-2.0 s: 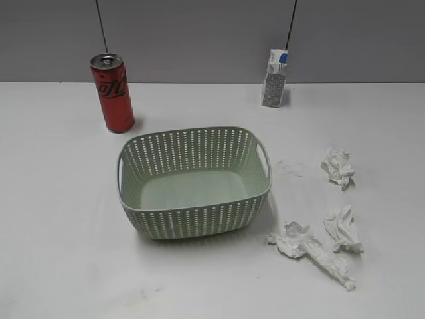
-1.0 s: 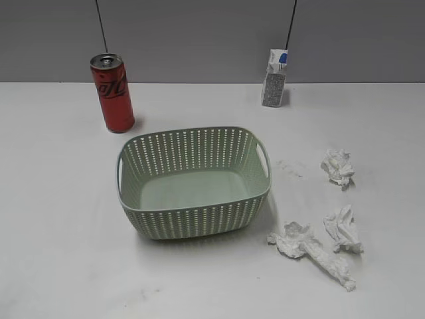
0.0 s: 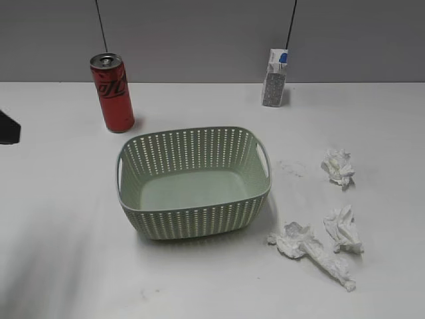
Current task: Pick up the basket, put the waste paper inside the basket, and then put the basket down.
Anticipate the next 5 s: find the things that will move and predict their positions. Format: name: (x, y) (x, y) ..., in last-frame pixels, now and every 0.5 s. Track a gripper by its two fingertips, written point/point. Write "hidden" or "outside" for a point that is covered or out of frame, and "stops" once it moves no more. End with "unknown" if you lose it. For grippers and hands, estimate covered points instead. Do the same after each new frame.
green plastic basket: (194, 182) (194, 182) (191, 183) (185, 187) (175, 189) stops
crumpled white paper ball: (338, 167) (338, 167) (338, 167) (338, 167) (338, 167) (338, 167) (338, 167) (338, 166) (292, 107) (185, 128) (191, 181)
robot's left gripper: outside/(19, 139) (93, 161)/(121, 164) (116, 201)/(140, 204) (126, 197)/(126, 197) (106, 179)/(106, 179) (106, 180)/(106, 180) (106, 180)/(106, 180) (106, 181)/(106, 181) stops
robot's right gripper: outside outside outside outside outside (390, 158)/(422, 153) (338, 165)/(363, 157) (339, 173)/(348, 170) (297, 116)/(297, 116) (194, 146)/(208, 132) (289, 110)/(326, 92)

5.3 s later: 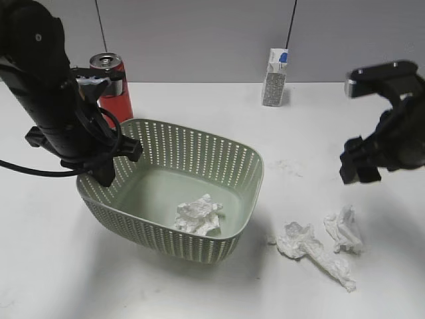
green plastic basket: (171, 190) (172, 189) (172, 188) (171, 189) (171, 190) (171, 190) (171, 190) (171, 190) (171, 190) (178, 173) (186, 154)
crumpled white paper ball: (199, 215) (199, 214) (199, 214) (199, 217) (199, 219) (199, 219) (199, 219) (199, 219) (199, 219) (205, 199) (212, 178)
folded crumpled white paper: (343, 230) (348, 219) (322, 207) (250, 194) (189, 184) (189, 187) (189, 187) (189, 187) (189, 187) (195, 169) (202, 150)
long twisted white paper: (311, 253) (311, 253) (311, 253) (311, 253) (311, 253) (311, 253) (303, 241) (253, 168) (203, 96) (191, 116) (182, 146)
robot's left gripper: (109, 182)/(109, 182) (110, 181)/(110, 181) (110, 180)/(110, 180) (110, 180)/(110, 180) (108, 182)/(108, 182) (108, 182)/(108, 182) (108, 182)/(108, 182) (107, 182)/(107, 182) (108, 182)/(108, 182) (108, 181)/(108, 181) (121, 165)/(121, 165)
robot's right gripper: (346, 185)/(385, 174) (339, 243)/(373, 236) (337, 150)/(337, 150) (198, 133)/(208, 126) (240, 123)/(277, 103) (304, 222)/(337, 203) (304, 269)/(331, 250) (307, 204)/(308, 204) (207, 95)/(207, 94) (167, 153)/(196, 128) (310, 96)/(344, 82)

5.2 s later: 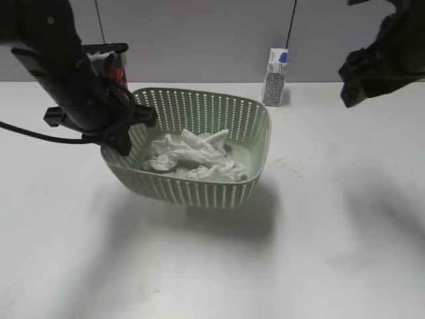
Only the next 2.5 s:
green plastic basket: (189, 148) (193, 155) (191, 158) (182, 156) stops
folded crumpled white paper: (204, 144) (204, 151) (202, 154) (197, 154) stops
long twisted white paper: (179, 155) (185, 160) (184, 162) (178, 161) stops
robot's left gripper: (126, 152)/(126, 152) (139, 166)/(140, 166) (102, 162)/(141, 160) outside/(41, 90) outside outside
robot's right gripper: (349, 101)/(385, 89) (414, 61)/outside outside outside stops

